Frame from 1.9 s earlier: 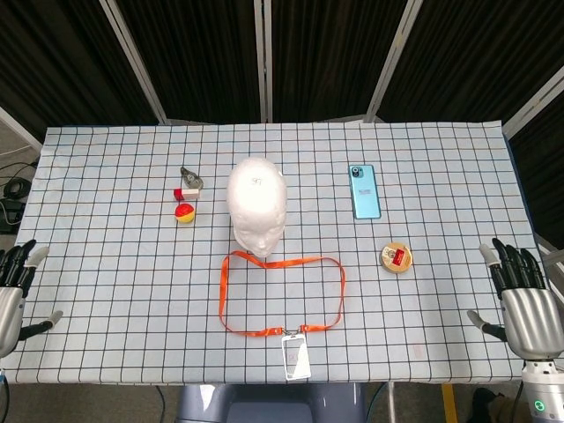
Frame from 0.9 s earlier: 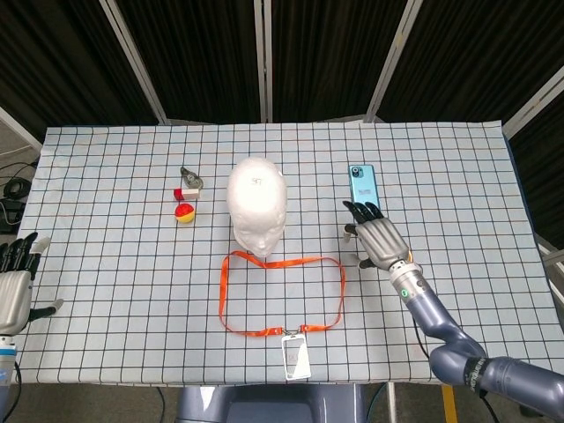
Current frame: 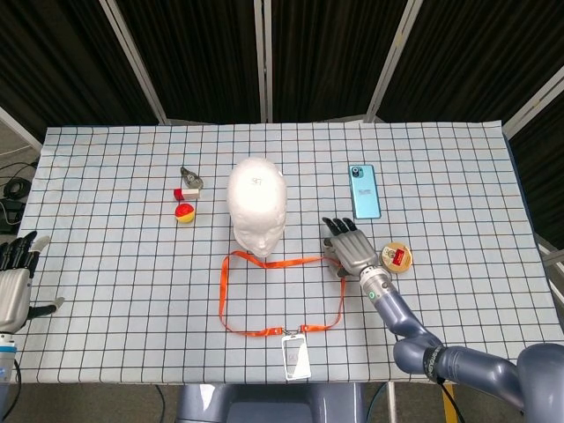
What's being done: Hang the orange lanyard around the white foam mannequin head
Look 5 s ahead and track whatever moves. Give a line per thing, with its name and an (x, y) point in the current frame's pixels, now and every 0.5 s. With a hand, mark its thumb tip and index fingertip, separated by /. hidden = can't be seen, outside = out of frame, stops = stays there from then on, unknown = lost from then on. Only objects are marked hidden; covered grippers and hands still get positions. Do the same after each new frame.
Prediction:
left robot hand: (62, 300)/(48, 238) (63, 300)/(48, 238) (62, 299)/(48, 237) (90, 285)/(84, 227) (154, 264)/(159, 226) (203, 258)/(211, 235) (220, 260)/(227, 244) (224, 259)/(229, 250) (225, 259)/(228, 254) (223, 261)/(226, 258) (213, 262)/(216, 259)
right robot hand: (333, 264)/(327, 252) (328, 262)/(323, 252) (324, 265)/(322, 259) (322, 266)/(321, 261) (319, 266)/(317, 261) (314, 263)/(312, 259) (312, 262)/(310, 257) (314, 262)/(312, 257) (315, 262)/(313, 257) (316, 263)/(314, 259) (317, 267)/(316, 264)

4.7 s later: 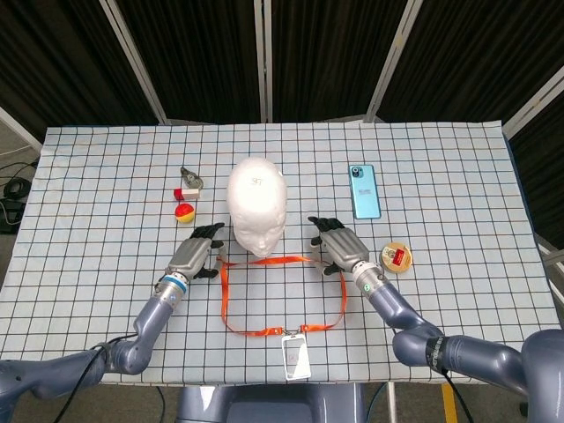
orange lanyard with badge holder: (284, 311) (280, 311) (269, 300) (256, 271) (252, 229) (252, 213) (260, 201) (278, 221) (282, 224) stops
left robot hand: (221, 262)/(224, 259) (207, 261)/(210, 258) (191, 251)/(193, 249) (180, 220)/(184, 218) (179, 188)/(183, 186) (180, 170)/(184, 166) (191, 172)/(195, 158) (182, 182)/(176, 122) (126, 204)/(119, 138) (86, 254)/(72, 190) (62, 283)/(42, 220)
right robot hand: (317, 263)/(316, 260) (315, 270)/(313, 266) (306, 268)/(303, 264) (300, 241)/(297, 237) (298, 206)/(297, 201) (302, 172)/(301, 167) (310, 151)/(310, 145) (323, 160)/(331, 100) (390, 174)/(382, 135) (374, 236)/(354, 205) (343, 285)/(316, 260)

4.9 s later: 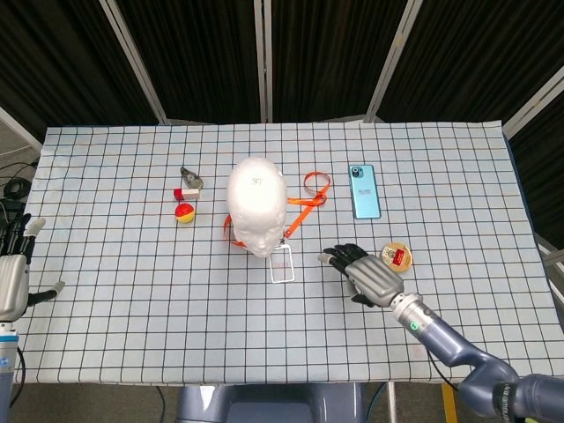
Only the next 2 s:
orange lanyard with badge holder: (282, 224) (282, 224) (282, 226) (280, 241) (278, 256)
right robot hand: (349, 283)/(321, 257) (308, 298)/(283, 278) (300, 303)/(277, 287) (301, 322)/(276, 309) (307, 354)/(278, 341)

